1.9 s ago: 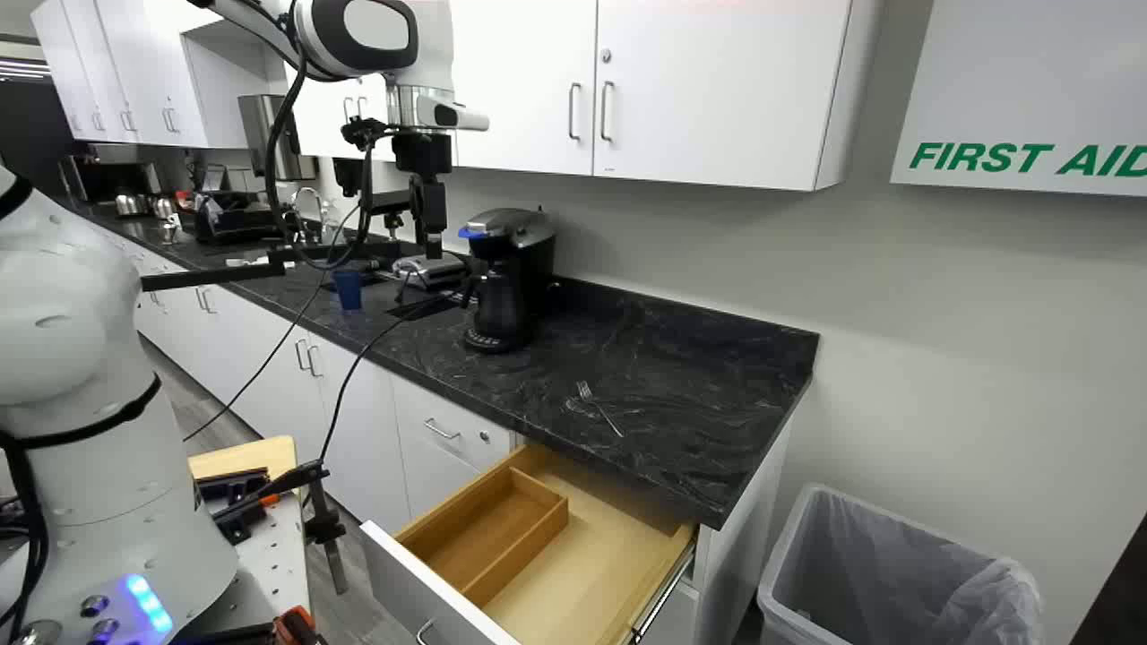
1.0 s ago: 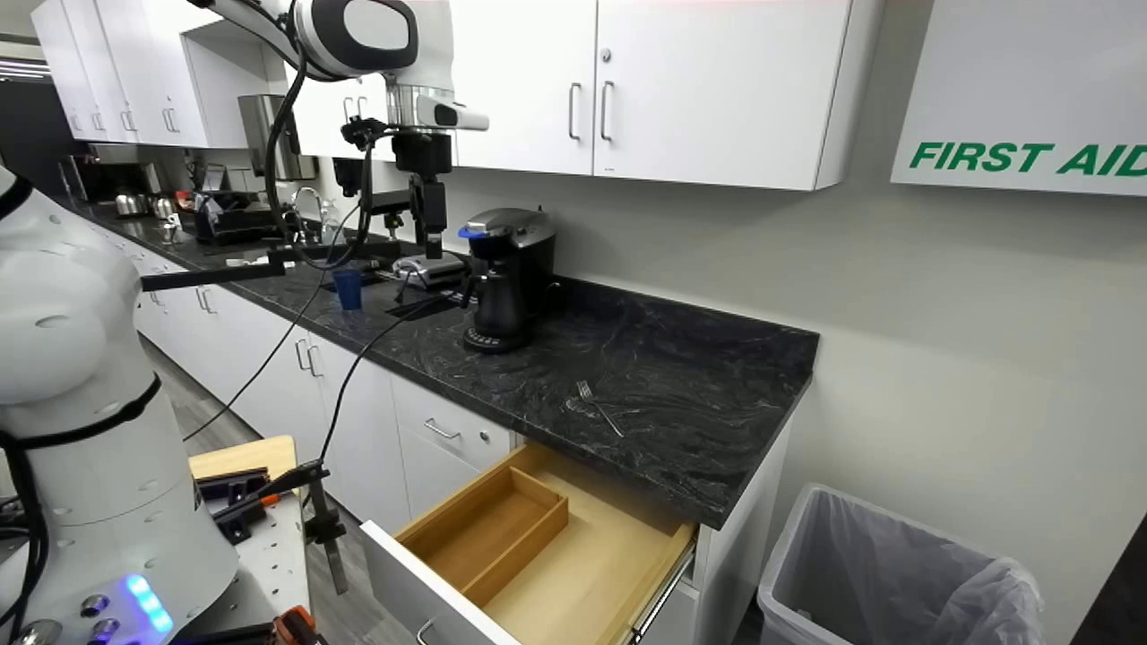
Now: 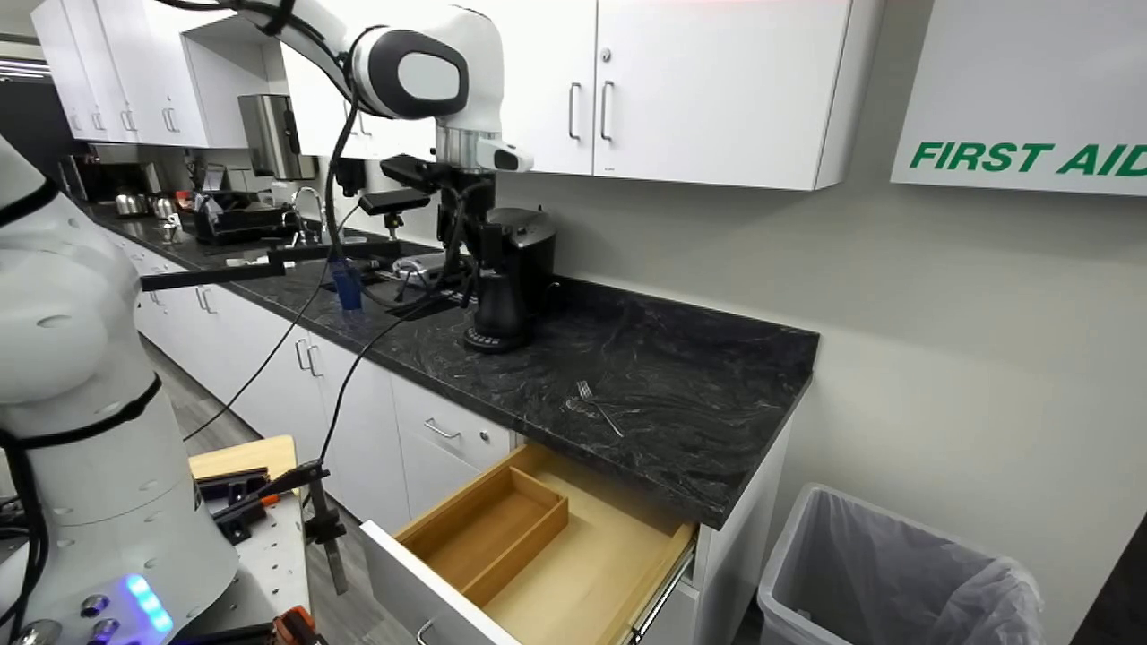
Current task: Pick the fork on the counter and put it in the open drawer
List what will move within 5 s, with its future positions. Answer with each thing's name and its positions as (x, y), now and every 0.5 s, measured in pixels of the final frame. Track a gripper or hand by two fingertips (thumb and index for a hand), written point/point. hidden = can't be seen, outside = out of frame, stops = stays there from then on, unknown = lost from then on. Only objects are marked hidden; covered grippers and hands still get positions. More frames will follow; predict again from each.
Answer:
gripper: (484, 289)/(456, 273) (513, 326)/(470, 310) (533, 333)/(484, 321) (555, 318)/(505, 312) (553, 320)/(504, 314) (554, 324)/(505, 320) (585, 347)/(540, 350) (604, 348)/(566, 357) (606, 350)/(569, 363) (613, 369)/(575, 382) (616, 378)/(577, 389)

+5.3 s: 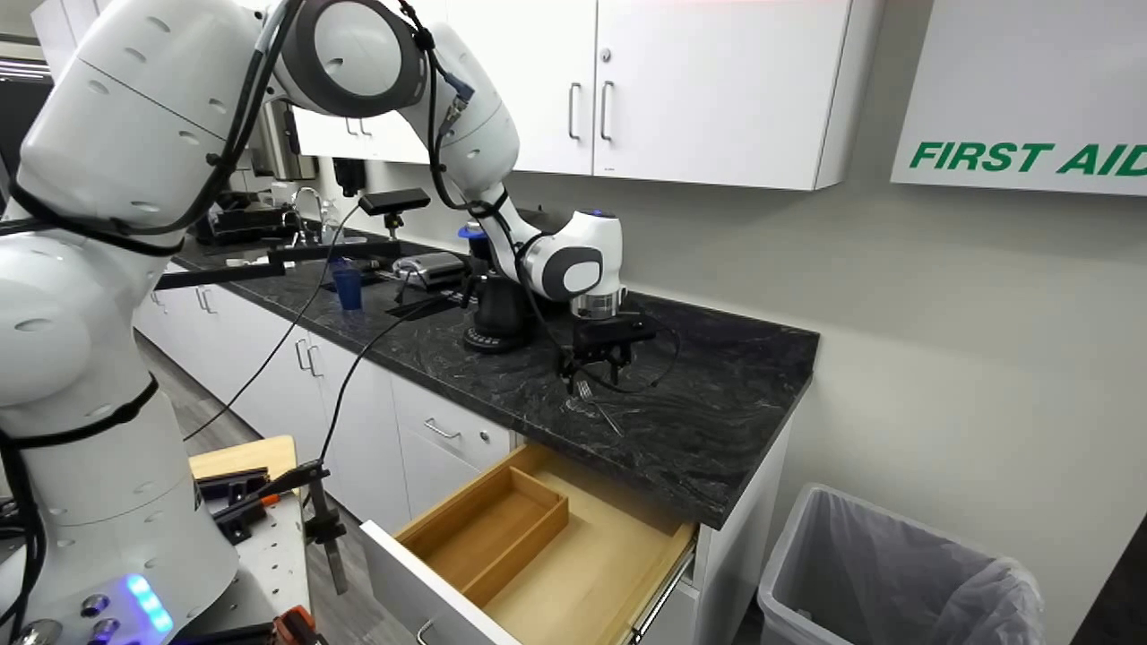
human hand: outside outside outside outside outside (15, 113)/(49, 120) (4, 102)/(19, 109) (2, 125)/(16, 134) outside outside outside
gripper: (613, 383)/(573, 392) (613, 375)/(574, 382) (609, 373)/(570, 380) (609, 373)/(570, 380) (605, 375)/(567, 383) (605, 393)/(570, 403) (647, 361)/(612, 374) (646, 388)/(607, 395) (636, 394)/(597, 398) (628, 393)/(589, 394) (623, 395)/(585, 397)

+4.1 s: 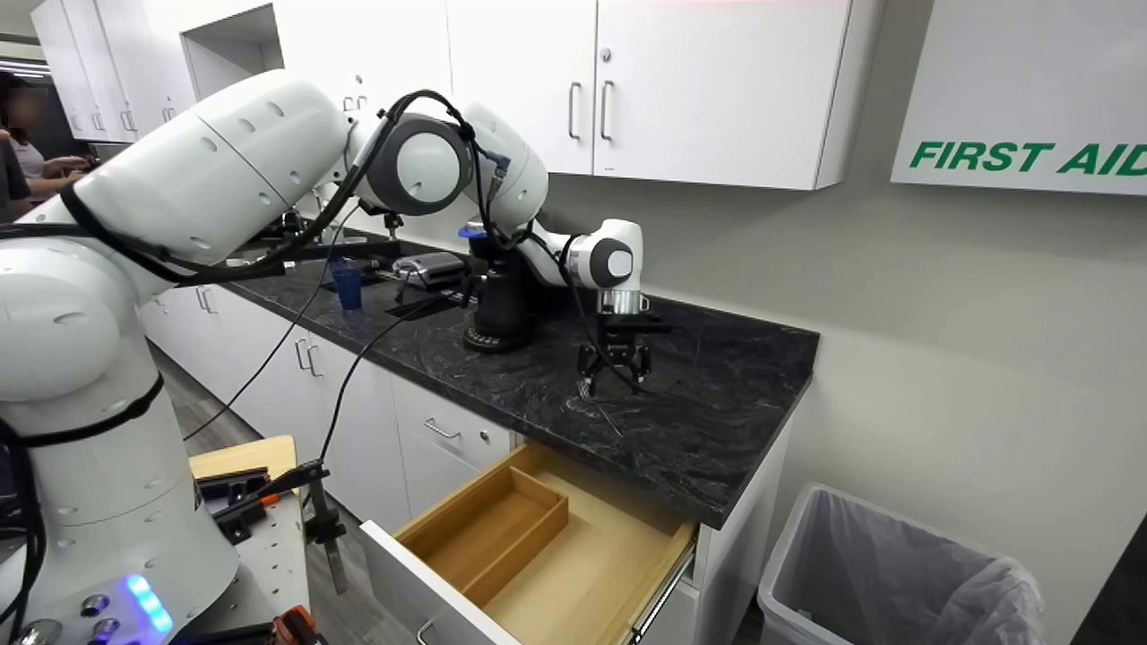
gripper: (634, 393)/(595, 395) (626, 394)/(586, 394) (624, 397)/(586, 399) (625, 406)/(586, 409) (628, 405)/(589, 408) (626, 404)/(587, 408) (625, 405)/(588, 408) (618, 408)/(594, 410) (605, 413)/(602, 413) stops

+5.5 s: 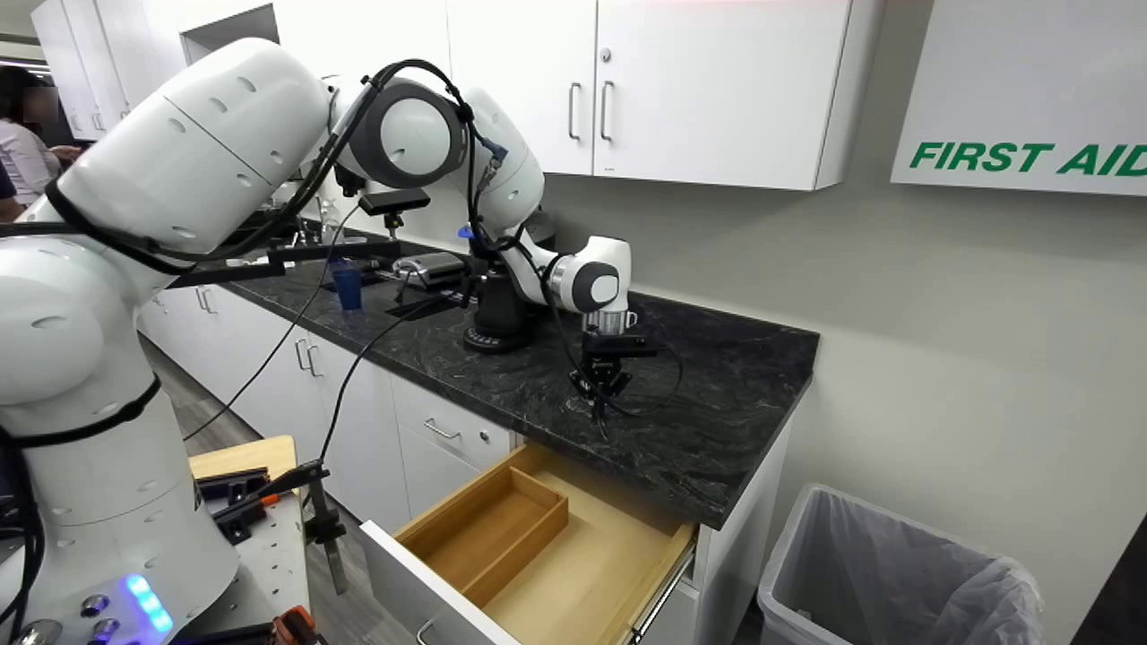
silver fork: (597, 412) (602, 402) (593, 401) (584, 401) (571, 403) (535, 418) (503, 434) (493, 465) (477, 500) (482, 518) (488, 535)
gripper: (601, 415)/(597, 416) (605, 405)/(602, 405) (616, 397)/(612, 398) (606, 400)/(601, 400) (576, 403)/(572, 403) (531, 415)/(526, 415) (502, 438)/(497, 437) (493, 468)/(488, 467) (477, 506)/(472, 504) (489, 509)/(484, 508) (491, 516)/(479, 511)

